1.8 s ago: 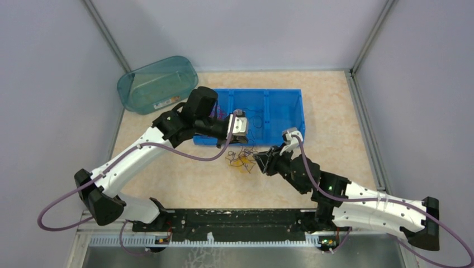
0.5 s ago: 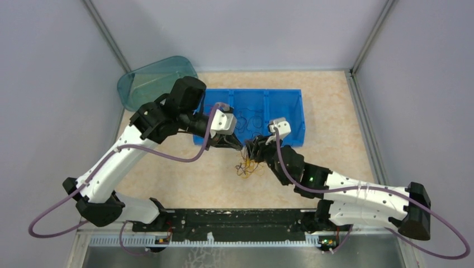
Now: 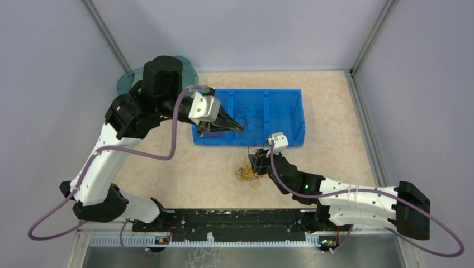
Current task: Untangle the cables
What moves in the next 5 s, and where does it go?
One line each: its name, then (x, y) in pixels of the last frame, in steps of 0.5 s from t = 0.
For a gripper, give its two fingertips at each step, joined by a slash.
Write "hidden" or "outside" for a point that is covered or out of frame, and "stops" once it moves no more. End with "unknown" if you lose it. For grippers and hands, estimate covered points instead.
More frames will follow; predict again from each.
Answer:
dark purple cable: (249, 152) (249, 139) (239, 121) (224, 107) (213, 102) (212, 102) (213, 101) (207, 94) (183, 64) (182, 72) (227, 97)
dark purple cable: (247, 172) (247, 168) (249, 168) (239, 173) (224, 192) (225, 196) (228, 189) (227, 193) (223, 186) (221, 183) (223, 182)
long yellow cable: (247, 173) (247, 171) (249, 169) (239, 175) (224, 196) (226, 197) (228, 191) (228, 194) (222, 185) (221, 182) (222, 181)
short yellow cable: (247, 173) (247, 171) (249, 169) (239, 175) (224, 196) (226, 197) (228, 191) (228, 194) (222, 185) (221, 182) (222, 181)
robot's left gripper: (243, 130)/(243, 130) (242, 104)/(242, 104) (226, 70)/(226, 70) (200, 45)/(200, 45) (198, 45)/(198, 45) (197, 45)/(197, 45) (197, 45)/(197, 45) (198, 45)/(198, 45) (150, 12)/(150, 12) (143, 17)/(143, 17) (234, 80)/(234, 80)
robot's right gripper: (249, 154)/(257, 152) (254, 162)/(262, 160) (253, 162)/(261, 161) (245, 159)/(254, 157) (227, 166)/(237, 155) (219, 173)/(226, 160) (239, 168)/(248, 157) (215, 171)/(222, 159) (223, 178)/(229, 171) (228, 172)/(237, 164) (251, 154)/(263, 149)

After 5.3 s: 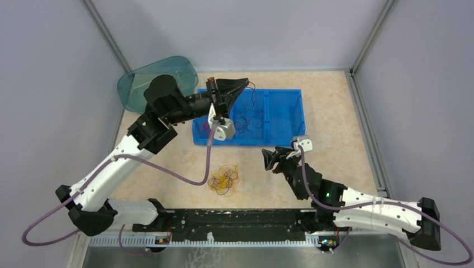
dark purple cable: (252, 111) (261, 118) (255, 106) (251, 115) (250, 119) stops
robot's left gripper: (249, 81)/(249, 81) (260, 78)/(260, 78) (252, 64)/(252, 64) (251, 69)/(251, 70) (245, 75)/(246, 98) (223, 94)/(223, 118) (207, 143)/(206, 166) (206, 145)/(204, 168) (207, 145)/(205, 168) stops
robot's right gripper: (263, 149)/(275, 146) (273, 147)/(285, 146) (275, 146)/(286, 145) (273, 146)/(285, 145) (272, 147)/(284, 146) (252, 155)/(263, 150) (229, 185)/(235, 178) (222, 190)/(227, 184) (223, 183)/(224, 182) (220, 179)/(227, 173) (226, 184)/(230, 169)

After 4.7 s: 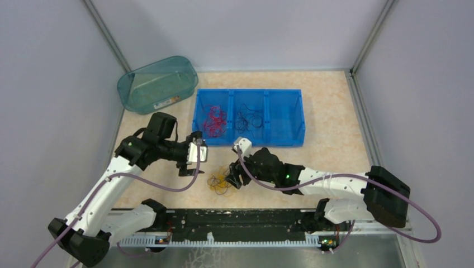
dark purple cable: (222, 181) (222, 182) (221, 182) (219, 180) (219, 175) (217, 174) (214, 168) (215, 158) (216, 151) (210, 134) (195, 104)
robot's left gripper: (207, 149)/(205, 172) (207, 148)/(204, 172) (206, 147)/(204, 171) (208, 148)/(207, 172) (216, 156)/(214, 174) (217, 164)/(217, 164) (218, 146)/(218, 146) (218, 128)/(218, 128) (211, 100)/(211, 100) (203, 79)/(203, 79) (173, 38)/(173, 38)
robot's right gripper: (224, 178)/(232, 169) (221, 183)/(221, 169) (226, 184)/(226, 179) (223, 174)/(223, 174) (220, 161)/(220, 161) (218, 159)/(218, 159) (220, 165)/(225, 154) (206, 156)/(209, 148) (210, 165)/(214, 158) (210, 169)/(213, 164) (214, 173)/(217, 167)

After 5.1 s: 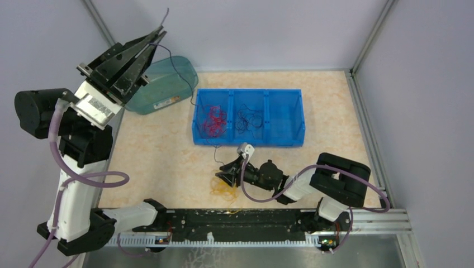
dark purple cable: (192, 98) (167, 96) (147, 109) (163, 102) (215, 66) (245, 65) (247, 77) (248, 104) (249, 122) stops
robot's left gripper: (163, 29)/(163, 29) outside outside outside outside outside outside (252, 38)/(252, 38) (244, 84)/(244, 84) (245, 107)/(245, 107) (245, 96)/(250, 115)
robot's right gripper: (215, 173)/(219, 168) (221, 176)/(226, 169) (224, 176)/(230, 169) (218, 161)/(226, 149) (234, 142)/(245, 132) (252, 130)/(265, 125) (267, 130)/(280, 127) (269, 130)/(283, 128) (272, 130)/(285, 128) (273, 132)/(286, 130) (273, 134)/(286, 133)

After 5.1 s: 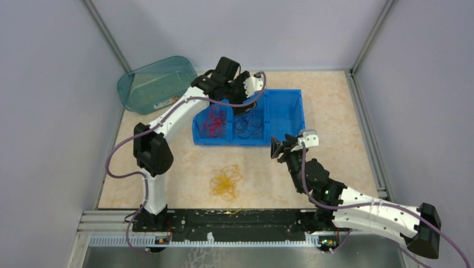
long yellow cable: (225, 184) (225, 184) (225, 186) (222, 185) (219, 184) (218, 179) (216, 173) (215, 166) (217, 163) (219, 164) (221, 167)
short yellow cable: (225, 184) (225, 184) (225, 186) (222, 186) (219, 185) (218, 182) (217, 176) (216, 171) (219, 168) (221, 168) (223, 169)
robot's left gripper: (244, 92)/(249, 112) (202, 101)/(209, 122) (193, 132)/(200, 153) (198, 151)/(199, 172) (207, 161)/(206, 174) (211, 170)/(211, 172) (209, 161)/(209, 161) (205, 151)/(205, 151) (209, 142)/(209, 142) stops
robot's right gripper: (272, 135)/(285, 133) (237, 162)/(247, 153) (219, 184)/(223, 175) (216, 176)/(216, 176) (213, 169)/(213, 169) (214, 169)/(214, 169) (217, 168)/(217, 168) (227, 164)/(232, 156) (215, 153)/(224, 138) (219, 153)/(228, 137) (208, 148)/(216, 135)

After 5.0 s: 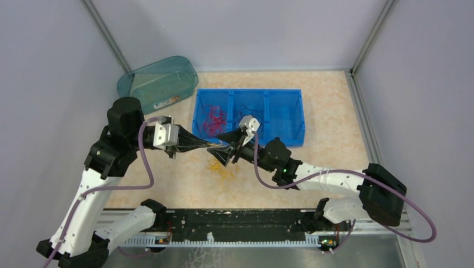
long yellow cable: (221, 167) (220, 152) (220, 137) (200, 120) (184, 98) (157, 90) (103, 112) (70, 136) (125, 133) (189, 116) (164, 118)
short yellow cable: (223, 170) (223, 159) (227, 157) (225, 163) stops
robot's left gripper: (210, 145)/(210, 145) (209, 125)/(209, 125) (199, 107)/(199, 107) (159, 48)/(159, 48) (141, 32)/(141, 32) outside outside outside (151, 68)/(151, 68) (145, 60)/(145, 60) (151, 63)/(151, 63)
robot's right gripper: (208, 147)/(216, 135) (209, 154)/(218, 143) (214, 162)/(222, 153) (231, 170)/(234, 167) (245, 162)/(246, 162) (283, 158)/(283, 158) (300, 164)/(300, 164) (302, 161)/(302, 161) (266, 155)/(277, 152) (212, 143)/(220, 132) (190, 152)/(194, 140)

